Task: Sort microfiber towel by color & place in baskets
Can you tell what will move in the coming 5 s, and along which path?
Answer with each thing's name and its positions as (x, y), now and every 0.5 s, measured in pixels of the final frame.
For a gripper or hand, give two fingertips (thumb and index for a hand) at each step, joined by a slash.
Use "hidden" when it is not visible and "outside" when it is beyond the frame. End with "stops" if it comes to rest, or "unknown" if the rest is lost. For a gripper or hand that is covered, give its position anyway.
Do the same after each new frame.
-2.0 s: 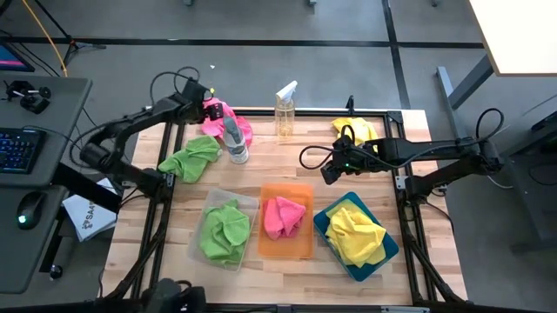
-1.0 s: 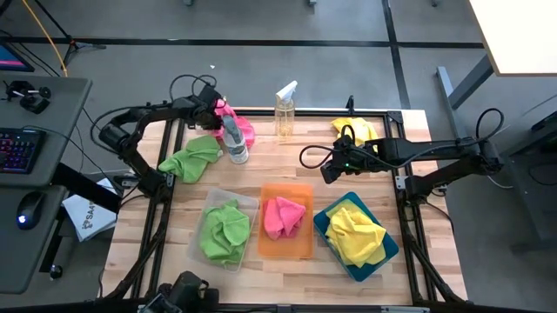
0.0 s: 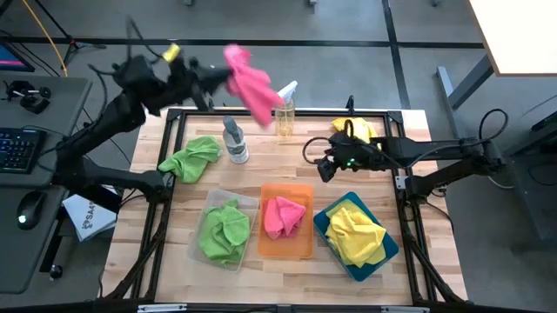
pink microfiber towel: (252, 84) (265, 129) (278, 174) (291, 219) (290, 221) stops
robot's left gripper: (232, 68)/(232, 68) (298, 160)/(298, 160) (295, 202)/(295, 202) (295, 227)/(295, 227) (281, 222)/(281, 222) (288, 221)/(289, 227) (267, 186)/(271, 199) (197, 182)/(206, 190) (192, 159)/(199, 168) (194, 145)/(200, 154) (197, 148)/(202, 158)
robot's right gripper: (315, 161)/(325, 153) (335, 135)/(344, 127) (342, 143)/(350, 135) (341, 150)/(348, 143) (341, 154)/(349, 146) (341, 154)/(349, 146) (343, 156)/(351, 147) (343, 155)/(352, 146) (324, 147)/(334, 141) (317, 150)/(326, 145) (317, 152)/(326, 145)

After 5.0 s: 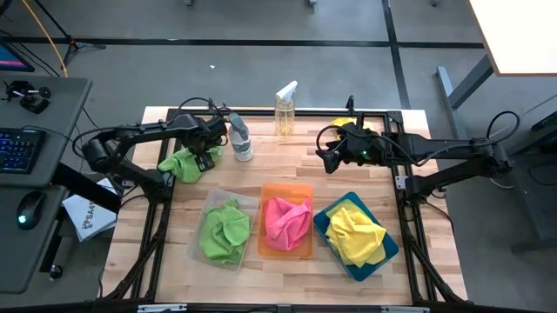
green microfiber towel: (191, 161) (191, 164) (202, 154) (209, 177) (223, 217) (228, 235) stops
robot's left gripper: (197, 148)/(202, 158) (199, 160)/(200, 160) (195, 149)/(195, 149) (200, 168)/(200, 168) (219, 221)/(219, 221) (204, 234)/(204, 234) (219, 222)/(219, 222) (219, 214)/(221, 222) (225, 161)/(228, 170) (216, 136)/(220, 142) (219, 137)/(224, 143)
robot's right gripper: (317, 152)/(326, 145) (316, 156)/(325, 149) (315, 158)/(323, 150) (315, 159)/(323, 150) (316, 159)/(323, 150) (316, 159)/(322, 149) (327, 150)/(332, 140) (327, 156)/(331, 145) (343, 148)/(354, 142) (350, 130)/(362, 130) (345, 144)/(357, 142)

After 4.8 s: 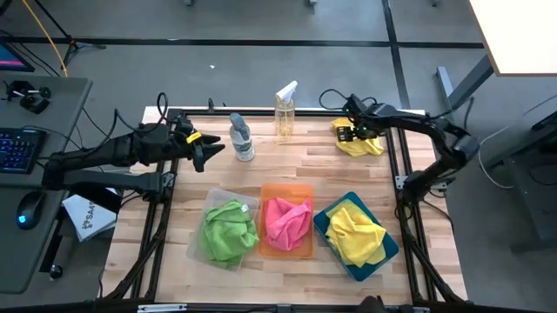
yellow microfiber towel: (357, 136) (350, 146) (350, 177) (351, 208) (352, 229) (354, 233) (356, 237) stops
robot's left gripper: (220, 139)/(224, 146) (218, 125)/(222, 131) (213, 110)/(217, 117) (217, 110)/(221, 118) (217, 110)/(222, 118) (218, 112)/(222, 120) (208, 97)/(215, 106) (218, 112)/(221, 119) (216, 146)/(216, 146) (217, 157)/(217, 157) (221, 162)/(221, 162)
robot's right gripper: (348, 138)/(361, 137) (345, 152)/(347, 151) (351, 170)/(351, 170) (362, 229)/(362, 229) (357, 235)/(358, 234) (362, 247)/(369, 242) (361, 229)/(371, 224) (354, 184)/(358, 181) (346, 154)/(346, 154) (352, 162)/(352, 162) (355, 173)/(355, 173)

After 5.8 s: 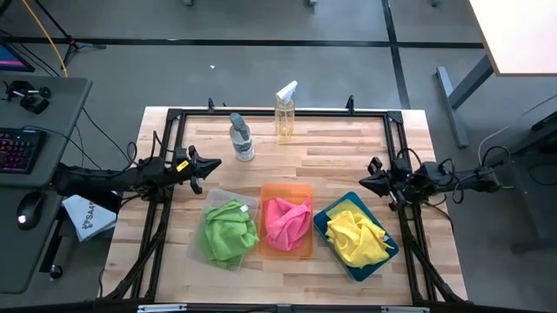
human hand: outside outside outside outside outside outside outside (1, 254)/(6, 243) (7, 230)/(16, 216) (11, 211)/(24, 194) (12, 212)/(25, 195)
robot's right gripper: (361, 182)/(361, 182) (351, 195)/(351, 195) stops

